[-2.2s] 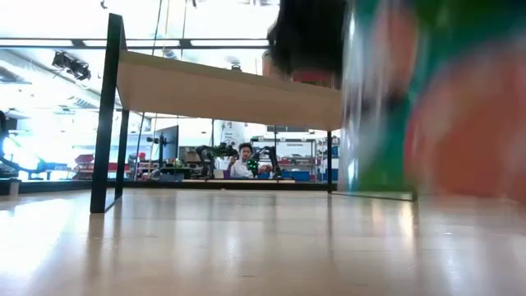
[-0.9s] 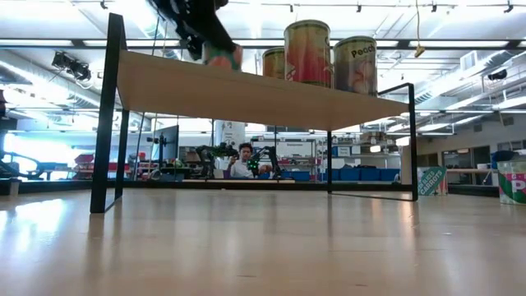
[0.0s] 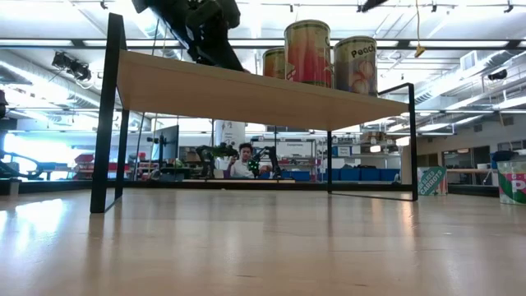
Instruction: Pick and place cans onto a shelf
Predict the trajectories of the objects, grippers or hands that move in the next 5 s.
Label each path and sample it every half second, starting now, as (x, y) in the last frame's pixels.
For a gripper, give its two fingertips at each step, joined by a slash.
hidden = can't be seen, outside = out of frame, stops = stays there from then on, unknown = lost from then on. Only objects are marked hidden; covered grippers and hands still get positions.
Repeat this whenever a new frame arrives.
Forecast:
sliced carrots can: (431, 181) (431, 181) (431, 181) (431, 181) (431, 181) (431, 181) (429, 178) (417, 134) (329, 24) (297, 25) (265, 27)
robot's left gripper: (241, 93)/(245, 81) (238, 94)/(243, 78) (237, 93)/(242, 75) (236, 79)/(242, 58) (234, 41)/(239, 13) (232, 42)/(238, 17) (232, 43)/(239, 19) (229, 36)/(233, 10) (211, 16)/outside (190, 6)/outside (189, 8)/outside
robot's right gripper: outside/(362, 11) (356, 48)/(381, 56) (381, 81)/(413, 87) (409, 132)/(448, 135) (408, 153)/(446, 158) (408, 170)/(450, 175) (409, 178)/(444, 180) (401, 135)/(429, 134) (314, 16)/(335, 29) outside outside

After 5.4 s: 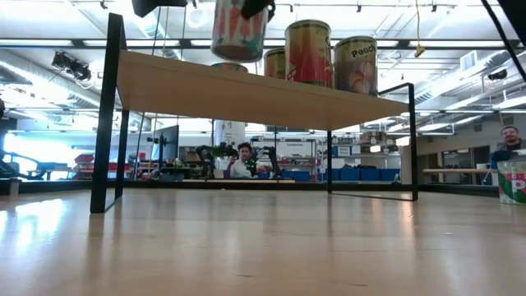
sliced carrots can: (239, 28) (243, 53) (244, 56) stops
robot's left gripper: (188, 10)/outside (189, 11)/outside (190, 10)/outside (190, 10)/outside outside outside outside (242, 46)/(246, 31) (240, 58)/(244, 46) outside outside
robot's right gripper: (248, 16)/(237, 37) (254, 40)/(242, 57) (255, 41)/(244, 58) (261, 41)/(251, 57) outside outside outside/(509, 2) outside/(512, 23) outside/(497, 25) outside (507, 157)/(524, 153)

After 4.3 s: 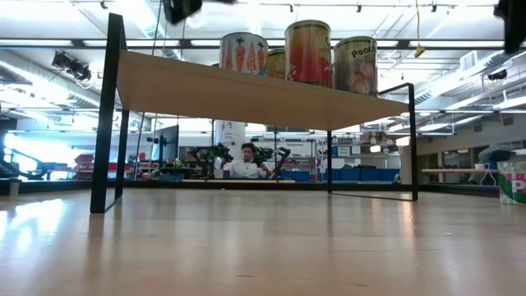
green peas can: (517, 183) (517, 183) (510, 183) (501, 183) (500, 183) (499, 183) (433, 185) (344, 187) (253, 187) (162, 188) (233, 190)
robot's left gripper: (241, 16)/outside outside outside outside outside outside outside outside outside (95, 181)/outside (205, 195)/(156, 198)
robot's right gripper: (521, 30)/(514, 51) (517, 140)/outside (515, 172)/outside (441, 120)/(462, 142) outside/(495, 108) outside/(495, 167) (498, 174)/(427, 173) (329, 121)/(271, 134) outside/(295, 31) outside outside

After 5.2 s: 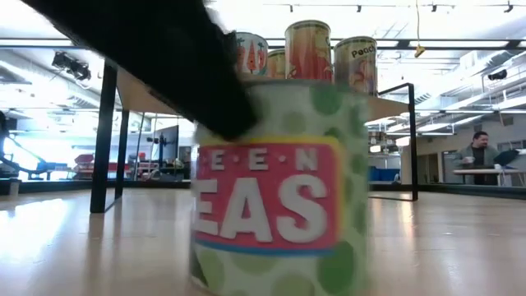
green peas can: (280, 192) (328, 193) hidden hidden (160, 8) (167, 58) (171, 75) (173, 76) (170, 74) stops
robot's left gripper: (267, 178)/(262, 165) (326, 184)/(365, 185) (359, 178)/(428, 164) outside (169, 4)/outside (173, 70)/(181, 62) (174, 79)/(185, 72) (175, 80)/(186, 73) (173, 82)/(184, 74) (185, 44)/(195, 28) outside
robot's right gripper: outside outside/(515, 84) outside/(512, 96) outside/(492, 18) outside outside/(307, 4) outside outside outside outside outside

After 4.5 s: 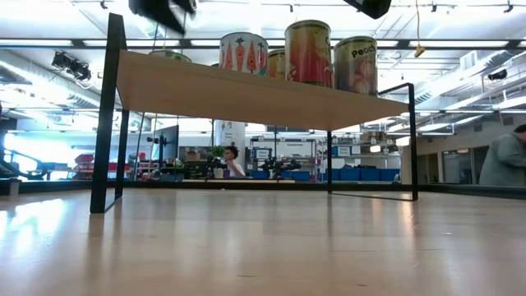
robot's left gripper: (185, 44)/(195, 28) outside outside outside outside outside outside outside outside outside outside
robot's right gripper: outside outside outside outside outside outside/(280, 13) outside/(283, 12) outside/(292, 3) outside outside outside

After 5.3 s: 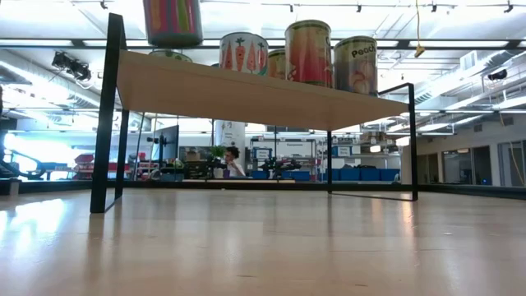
teal and pink striped can: (173, 15) (175, 36) (174, 41) stops
robot's left gripper: (167, 15)/(168, 15) (173, 42)/(173, 42) (171, 47)/(173, 44) (175, 40)/(182, 32) outside outside outside outside outside outside outside

